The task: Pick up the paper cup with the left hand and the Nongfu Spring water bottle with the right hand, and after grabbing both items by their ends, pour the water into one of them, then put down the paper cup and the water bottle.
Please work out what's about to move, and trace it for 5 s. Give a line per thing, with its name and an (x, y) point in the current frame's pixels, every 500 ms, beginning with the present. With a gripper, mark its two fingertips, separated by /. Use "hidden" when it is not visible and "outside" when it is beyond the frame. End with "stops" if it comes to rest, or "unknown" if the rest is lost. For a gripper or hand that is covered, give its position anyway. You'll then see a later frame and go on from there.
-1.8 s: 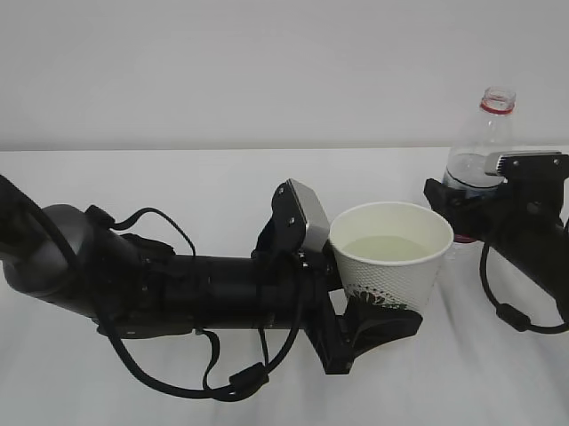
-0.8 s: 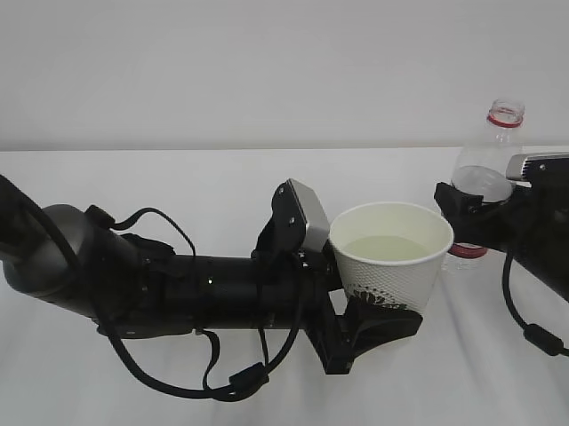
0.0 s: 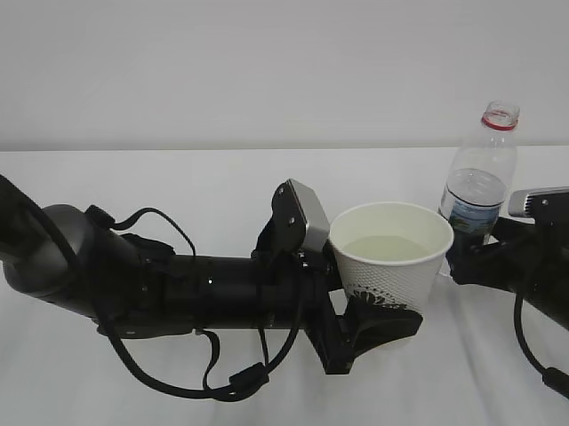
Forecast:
white paper cup: (388, 271) (380, 254) (373, 237) (352, 220) (332, 204) (295, 196) (238, 201) (181, 205) (141, 206) (128, 202) (124, 201)
robot's left gripper: (388, 281)/(413, 319) (380, 262)/(409, 295) (375, 251)/(405, 279) (359, 226)/(391, 250) (331, 216)/(365, 234) (292, 216)/(324, 231) (211, 227)/(245, 235) (169, 227)/(205, 233) (134, 226)/(172, 226) (114, 221)/(152, 220) (124, 221)/(160, 222)
robot's right gripper: (440, 235)/(490, 228) (457, 226)/(510, 219) (488, 227)/(545, 223) (491, 224)/(547, 221) (493, 224)/(546, 221) (494, 224)/(545, 221) (494, 223)/(545, 221) (494, 223)/(545, 221) (494, 223)/(545, 221) (494, 223)/(545, 221) (487, 230)/(537, 226)

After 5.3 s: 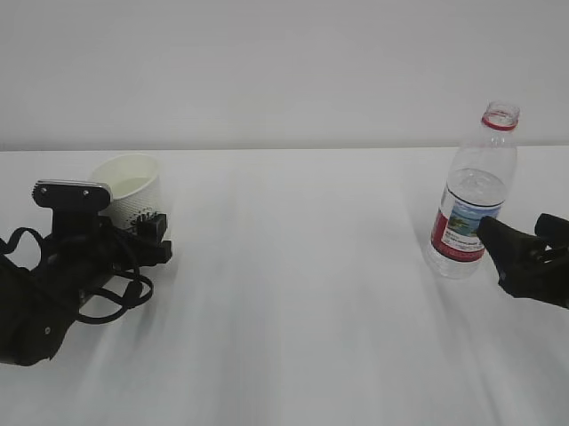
robot's left gripper: (124, 220)/(161, 222) (121, 220)/(164, 222) (118, 215)/(167, 217) (118, 214)/(167, 216) (119, 217)/(168, 220) (119, 232)/(168, 236) (109, 245)/(159, 249) (91, 240)/(144, 242) (70, 243)/(124, 245) (51, 210)/(106, 211) (21, 172)/(78, 166)
robot's right gripper: (486, 230)/(536, 226) (486, 230)/(536, 226) (482, 232)/(531, 227) (481, 232)/(530, 227) (481, 232)/(530, 227) (481, 232)/(530, 227) (480, 232)/(529, 227) (480, 232)/(529, 227) (474, 234)/(522, 229) (467, 238)/(514, 231) (471, 180)/(518, 177)

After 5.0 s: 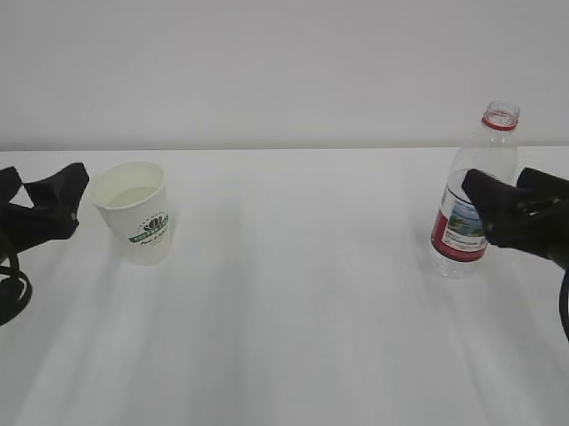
robot's left gripper: (24, 177)/(80, 172) (24, 82)/(78, 68) (13, 23)/(65, 2) (6, 3)/outside outside outside outside stops
robot's right gripper: (471, 184)/(519, 181) (488, 133)/(537, 134) (520, 61)/outside (556, 16)/outside outside outside stops

